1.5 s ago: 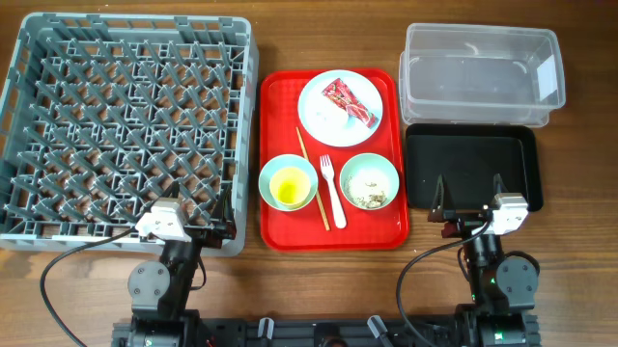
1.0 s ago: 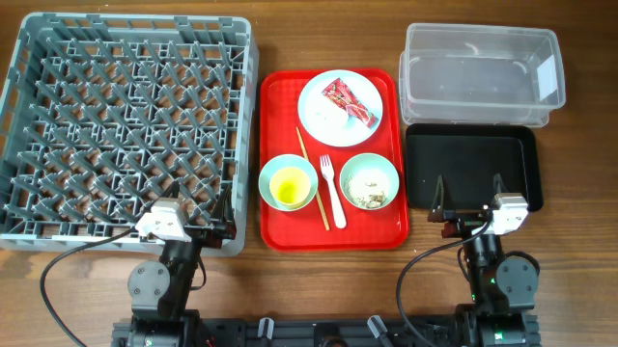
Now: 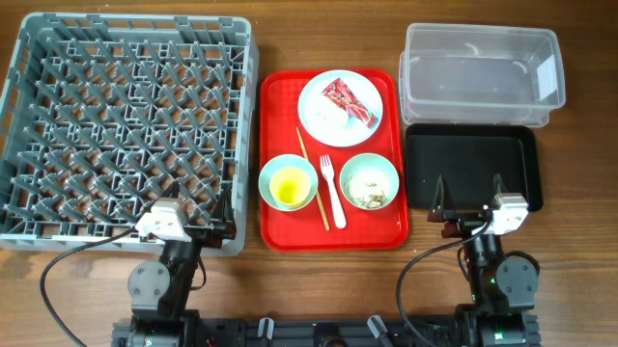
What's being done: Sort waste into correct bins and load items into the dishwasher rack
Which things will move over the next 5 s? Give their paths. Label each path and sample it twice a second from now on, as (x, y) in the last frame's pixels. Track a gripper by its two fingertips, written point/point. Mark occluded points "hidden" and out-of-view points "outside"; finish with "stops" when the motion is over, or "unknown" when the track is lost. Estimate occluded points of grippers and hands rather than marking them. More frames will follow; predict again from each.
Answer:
crumpled white tissue: (330, 116) (330, 116) (330, 116) (330, 116) (339, 108) (381, 71) (423, 34) (445, 72) (449, 87) (450, 87) hidden
red wrapper: (349, 102) (349, 102) (349, 102) (349, 102) (349, 102) (349, 102) (349, 102) (349, 102) (349, 102) (349, 102) (350, 77)
robot's left gripper: (178, 183)/(226, 187) (168, 184)/(217, 181) (167, 173)/(217, 164) stops
robot's right gripper: (442, 176)/(494, 175) (442, 161)/(495, 159) (428, 118)/(479, 115) (345, 80)/(396, 63) (318, 97)/(355, 90) (331, 116)/(341, 115) (385, 57)/(388, 57) (405, 33)/(454, 38) (331, 96)/(372, 83) (335, 115)/(374, 102) (359, 124)/(361, 124)

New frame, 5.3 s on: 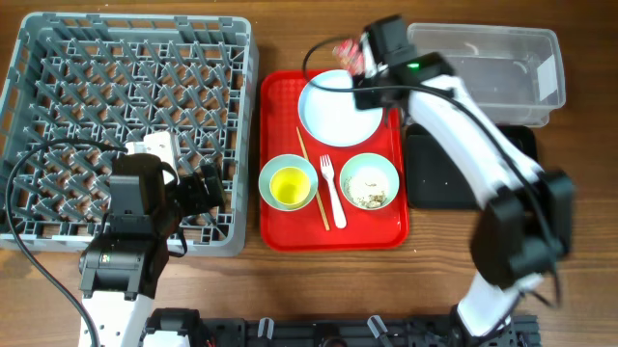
red wrapper: (351, 58) (392, 68) (422, 76) stops
pale green bowl: (369, 181) (369, 181) (369, 181) (369, 181) (368, 183) (369, 182) (384, 173) (414, 158) (444, 144) (468, 137) (452, 135)
rice and food scraps: (368, 190) (368, 190) (368, 190) (368, 190) (367, 191) (368, 191) (384, 185) (416, 179) (447, 173) (455, 170) (455, 170)
robot's right gripper: (370, 89)/(371, 89) (445, 42)/(473, 68) (426, 96)/(470, 112) (344, 171)/(377, 168) (335, 188)/(348, 187) (342, 192)/(343, 192) (375, 149)/(376, 149) (431, 137)/(431, 137) (453, 127)/(453, 127) (488, 116)/(487, 116) (453, 128)/(453, 128)

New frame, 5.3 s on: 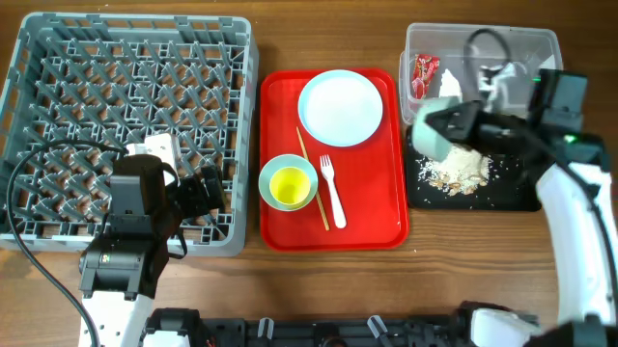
pale green bowl: (435, 128) (365, 104) (343, 108) (337, 114) stops
yellow cup: (290, 186) (290, 186) (290, 186) (290, 186) (291, 184) (291, 183) (295, 167) (299, 148) (303, 128) (298, 132) (295, 134)
robot's left gripper: (168, 180)/(218, 171) (168, 179)/(218, 170) (168, 180)/(218, 171) (168, 179)/(218, 170) (168, 179)/(218, 170) (168, 179)/(218, 170) (203, 155)/(246, 151) (277, 126)/(291, 146) (299, 119)/(302, 160) (305, 120)/(307, 161) (304, 120)/(307, 153)
robot's right gripper: (427, 119)/(427, 119) (340, 110)/(340, 109) (322, 107)/(322, 107) (310, 125)/(323, 121) (300, 170)/(320, 164) (309, 180)/(309, 180) (348, 114)/(348, 114) (332, 117)/(332, 117) (326, 124)/(326, 125) (318, 133)/(318, 133) (317, 134)/(317, 134)

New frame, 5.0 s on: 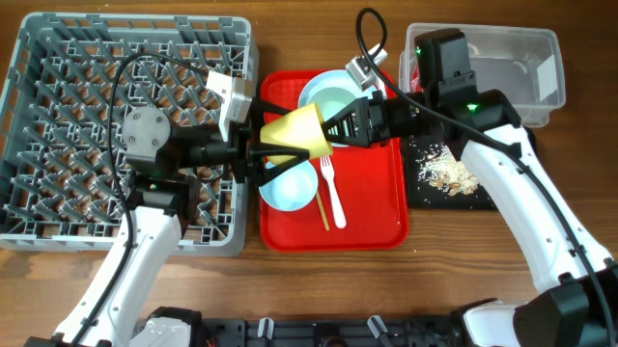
yellow cup: (296, 134) (277, 127) (231, 125) (167, 153) (160, 182) (156, 189) stops
light blue bowl: (288, 182) (288, 182) (288, 182) (288, 182) (288, 182) (288, 182) (288, 182) (288, 182) (282, 188) (235, 138) (202, 120)
wooden chopstick: (313, 178) (313, 178) (313, 178) (313, 178) (313, 178) (313, 178) (313, 178) (313, 178) (304, 180) stops
robot's left gripper: (304, 120)/(307, 154) (282, 121)/(286, 136) (223, 131)/(234, 124) (155, 168)/(178, 153) (143, 187)/(167, 173) (132, 201)/(178, 176) (182, 154)/(227, 137) (280, 181)/(319, 187) (308, 199)/(308, 199) (284, 137)/(284, 137) (214, 109)/(214, 109)
robot's right gripper: (317, 134)/(317, 134) (320, 128)/(326, 131) (355, 143)/(368, 145) (407, 156)/(423, 158) (416, 155)/(432, 158) (416, 155)/(432, 158) (403, 153)/(446, 161) (403, 148)/(452, 162) stops

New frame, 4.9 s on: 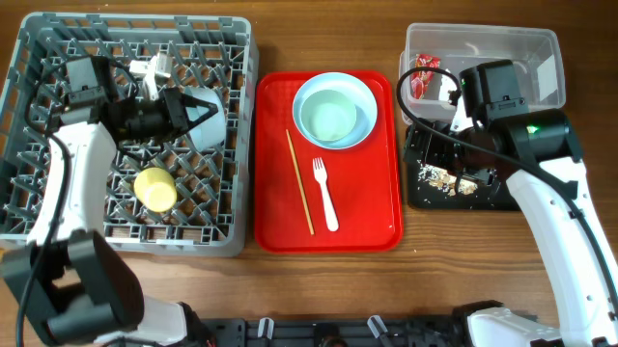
pale green bowl: (328, 116) (328, 116) (328, 116) (328, 116) (328, 116) (328, 116) (328, 116) (261, 66) (216, 58) (199, 78) (183, 93)
light blue bowl: (205, 119) (182, 127) (174, 147) stops
robot's left gripper: (216, 109)/(216, 109) (179, 122)/(183, 104) (128, 136)/(141, 108) (256, 85)/(301, 94) (316, 49)/(365, 62) (339, 106)/(375, 118) (351, 129)/(351, 129) (322, 79)/(322, 79) (218, 48)/(218, 48) (200, 58)/(200, 58) (130, 115)/(143, 82)
robot's right gripper: (405, 149)/(455, 164) (405, 149)/(455, 164) (405, 149)/(455, 164) (425, 155)/(474, 179) (442, 156)/(491, 184) stops

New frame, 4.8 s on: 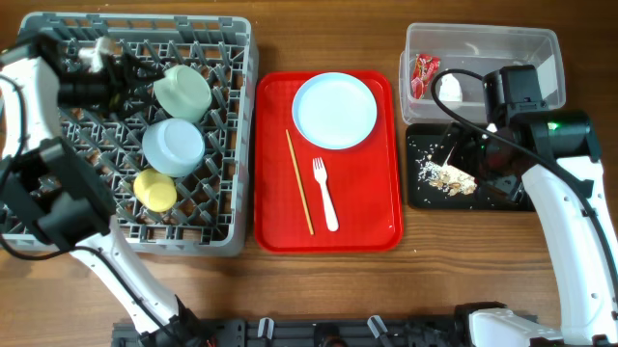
wooden chopstick: (299, 182) (299, 182) (299, 182) (299, 182) (299, 182) (298, 182) (291, 184) (261, 155) (228, 112) (231, 116) (234, 121)
robot's left gripper: (159, 96)/(168, 75) (109, 111)/(124, 77) (167, 138)/(215, 115) (194, 177)/(251, 160) (271, 178)/(318, 170) (279, 205)/(309, 203) (296, 207)/(297, 207) (274, 178)/(274, 178) (219, 142)/(223, 142) (241, 142)/(268, 142) (312, 178)/(337, 177)

